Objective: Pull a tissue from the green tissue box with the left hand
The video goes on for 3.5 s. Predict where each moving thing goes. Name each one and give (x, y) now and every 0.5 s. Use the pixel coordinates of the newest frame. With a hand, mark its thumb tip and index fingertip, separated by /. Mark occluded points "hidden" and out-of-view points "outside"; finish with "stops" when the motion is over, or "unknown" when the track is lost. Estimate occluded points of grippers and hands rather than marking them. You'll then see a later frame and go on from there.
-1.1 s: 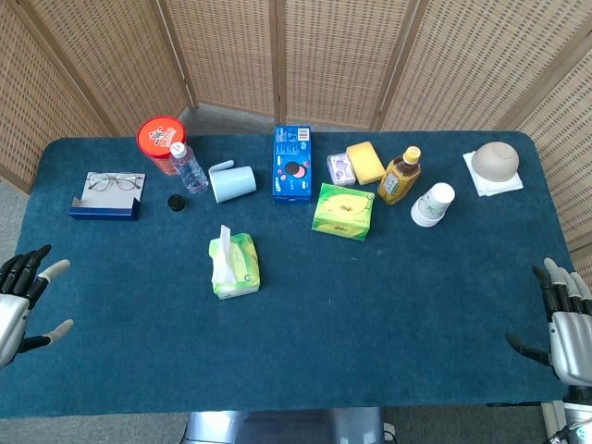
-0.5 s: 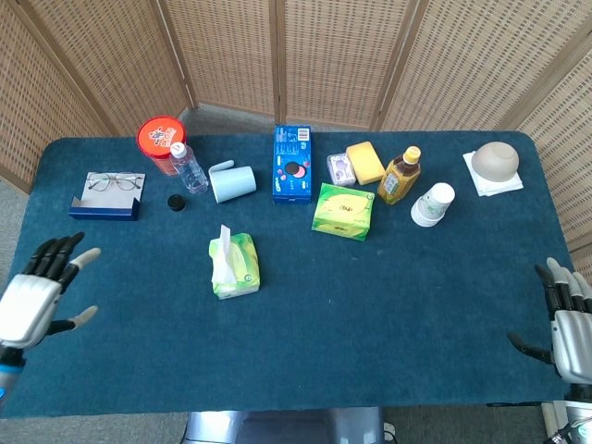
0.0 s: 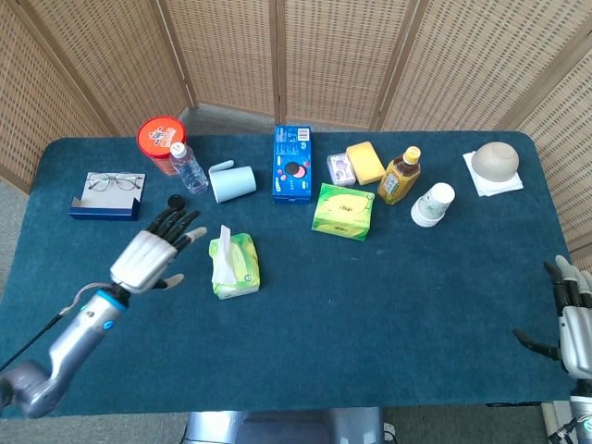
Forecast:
white tissue: (223, 258) (223, 258) (225, 258) (209, 253) (190, 288) (160, 338) (139, 354) (133, 357)
left robot hand: (183, 276)/(205, 230) (222, 265)/(248, 229) (229, 252)/(242, 241) (202, 240)/(211, 232) (159, 284)/(170, 276) (127, 341)/(138, 329) (102, 357)/(119, 323) (90, 355)/(111, 290)
right robot hand: (514, 330)/(544, 263) (520, 329)/(554, 261) (522, 327)/(558, 260) (517, 330)/(549, 262) (512, 332)/(544, 263) (511, 332)/(540, 263) (508, 334)/(535, 266) (506, 335)/(533, 267)

